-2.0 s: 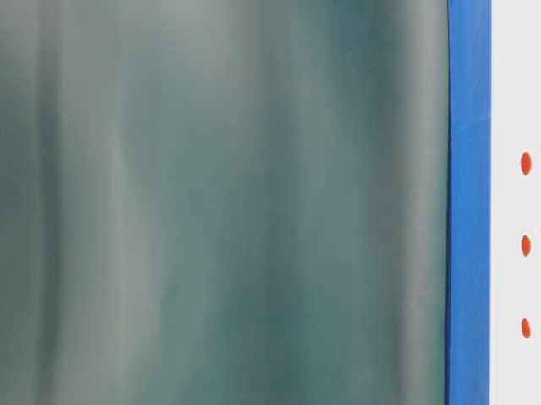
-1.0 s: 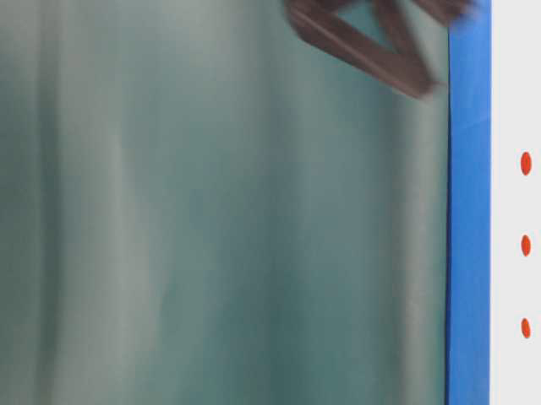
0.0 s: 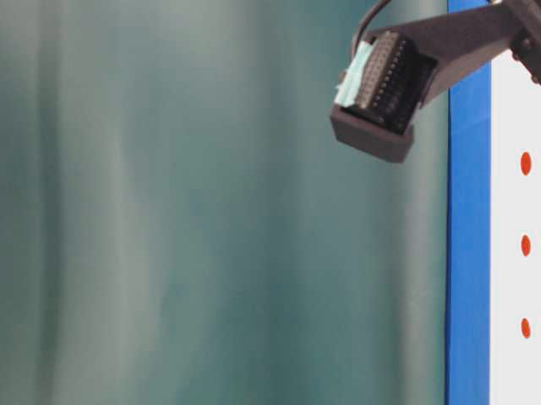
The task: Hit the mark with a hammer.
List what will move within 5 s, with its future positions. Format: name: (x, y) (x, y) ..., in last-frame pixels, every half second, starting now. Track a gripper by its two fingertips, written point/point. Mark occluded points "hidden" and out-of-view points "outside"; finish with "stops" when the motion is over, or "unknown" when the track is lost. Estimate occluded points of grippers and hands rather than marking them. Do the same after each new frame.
wooden mallet: hidden hidden hidden (418, 316) (375, 302) (324, 286) (299, 286) (280, 290) (273, 291) stops
robot's left gripper: outside outside outside outside outside outside outside outside outside outside (243, 381)/(178, 401)
robot's right gripper: outside outside outside (416, 245)/(415, 245) (364, 246)/(363, 243) (327, 255)/(322, 254) (274, 266)/(262, 267) stops

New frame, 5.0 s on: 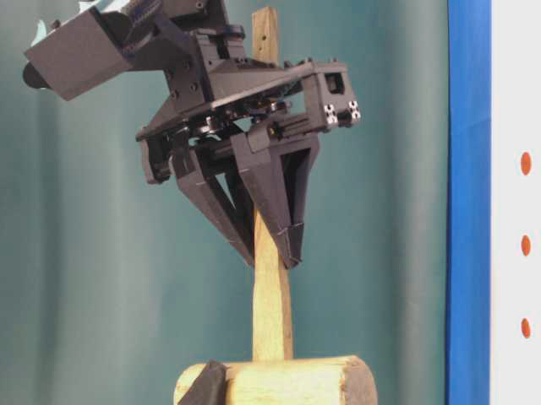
wooden mallet: (273, 291) (277, 290) (298, 291) (332, 295) (343, 295) (333, 295) (330, 295) (328, 295) (335, 299) (344, 266) (342, 258)
robot's left gripper: (244, 381)/(178, 402) (226, 386)/(187, 398) (235, 385)/(197, 396) (251, 387)/(227, 399) (252, 389)/outside (239, 397)/outside (239, 398)/outside (236, 398)/outside (237, 395)/outside outside outside
robot's right gripper: (271, 267)/(258, 268) (274, 266)/(262, 267) (291, 263)/(272, 264) (326, 248)/(264, 251) (345, 232)/(312, 229) (388, 237)/(356, 231) (354, 244)/(351, 243) (354, 245)/(351, 244) (351, 245)/(349, 244) (365, 194)/(363, 193) (363, 181)/(362, 181)

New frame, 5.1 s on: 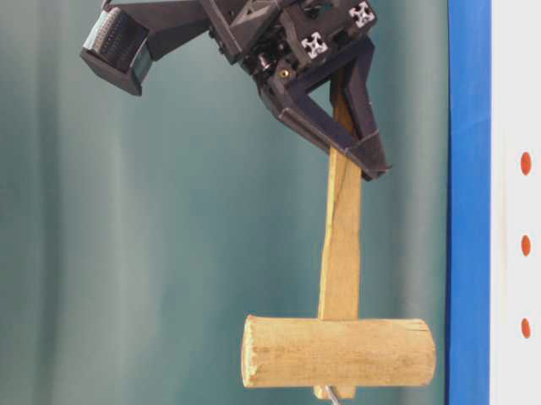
wooden mallet: (341, 257) (336, 246) (450, 243) (368, 197) (344, 169) (329, 149) (312, 130) (339, 96) (435, 95) (421, 149) (384, 216)
robot's right gripper: (364, 181)/(363, 181) (357, 179)/(356, 178) (481, 174)/(478, 173) (404, 150)/(402, 149) (354, 91)/(353, 91) (487, 89)/(484, 88) (369, 72)/(369, 72) (348, 19)/(348, 19) outside (369, 16)/(368, 17) (372, 54)/(371, 55)

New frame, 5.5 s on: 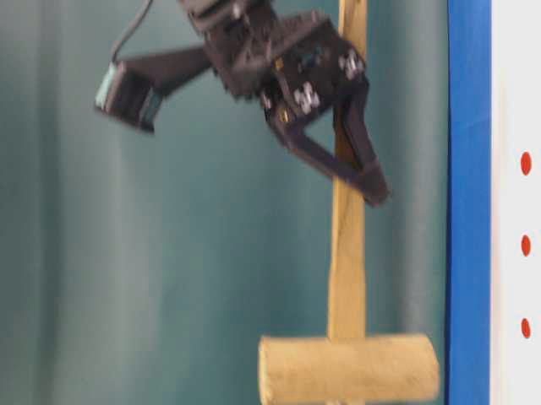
wooden mallet: (348, 278) (349, 294) (346, 296) (343, 298) (344, 298) (352, 300) (381, 308) (387, 323) (402, 339) (396, 338) (384, 329)
robot's left gripper: outside outside outside outside (279, 376)/(282, 393) (282, 381)/(284, 391) (300, 385)/(302, 396) (323, 402)/outside outside outside/(309, 402) outside/(293, 397)
robot's right gripper: (362, 205)/(361, 204) (361, 236)/(360, 234) (361, 236)/(360, 234) (358, 238)/(356, 236) (358, 238)/(356, 236) (359, 239)/(357, 237) (359, 250)/(350, 229) (362, 251)/(350, 231) (360, 253)/(345, 234) (401, 275)/(374, 255) (415, 285)/(390, 273)

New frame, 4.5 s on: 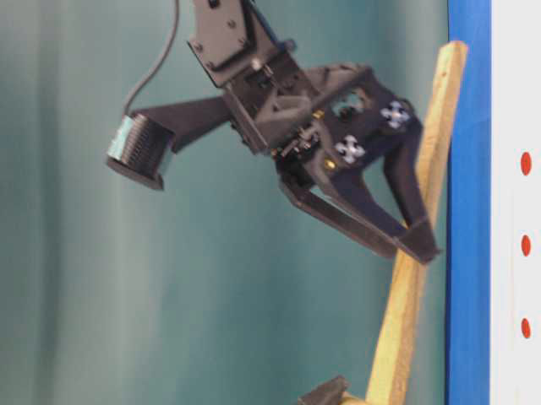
wooden mallet: (395, 337) (384, 329) (379, 327) (382, 319) (397, 310) (431, 258) (410, 251) (404, 251) (448, 271) (521, 309) hidden
robot's left gripper: outside/(308, 401) outside/(293, 397) outside/(287, 395) outside/(265, 391) outside/(242, 396) outside outside outside outside stops
robot's right gripper: (405, 278)/(377, 258) (413, 284)/(392, 274) (411, 278)/(405, 276) (412, 278)/(406, 276) (418, 271)/(411, 269) (412, 183)/(407, 183) (398, 169)/(393, 170) (393, 171)/(390, 171) (413, 167)/(411, 167) (525, 208)/(519, 207) outside

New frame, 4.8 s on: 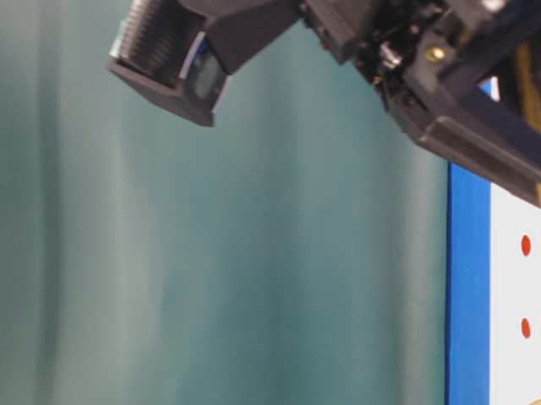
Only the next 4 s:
robot's right gripper: outside outside outside outside outside outside (479, 189)/(455, 192) (399, 195)/(389, 182) (290, 57)/(295, 68)

